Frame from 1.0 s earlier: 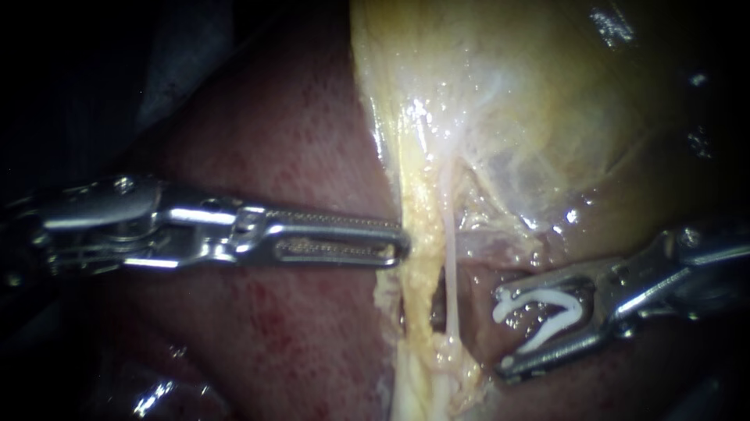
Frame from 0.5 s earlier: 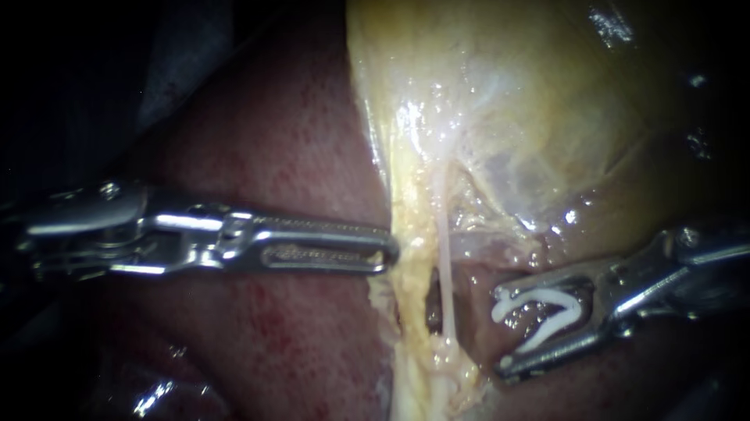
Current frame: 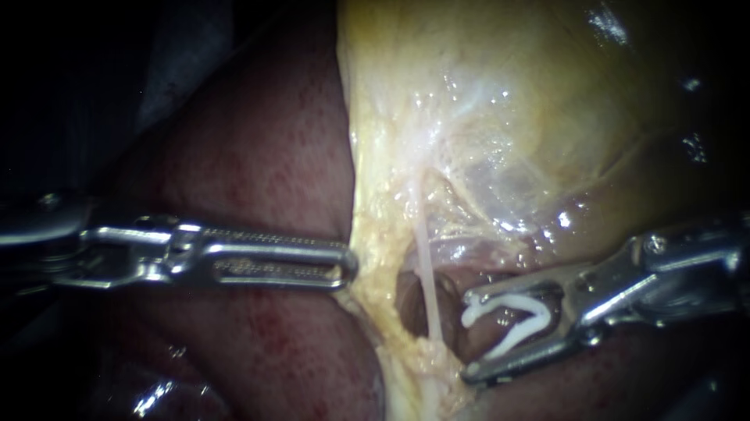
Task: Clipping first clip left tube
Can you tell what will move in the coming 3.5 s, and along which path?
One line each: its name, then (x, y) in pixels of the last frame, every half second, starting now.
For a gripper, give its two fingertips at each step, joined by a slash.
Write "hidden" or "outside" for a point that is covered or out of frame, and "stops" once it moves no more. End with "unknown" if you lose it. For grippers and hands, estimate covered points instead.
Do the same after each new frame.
white surgical clip: (510, 320) (455, 326) (433, 327) (410, 333) (401, 348) (389, 361) (382, 364) (381, 366)
right gripper: (465, 297)/(464, 375) (416, 303)/(408, 379) (397, 304)/(388, 374) (377, 311)/(368, 379) (366, 327)/(359, 395) (355, 340)/(348, 405) (350, 348)/(342, 397) (347, 365)/(345, 384)

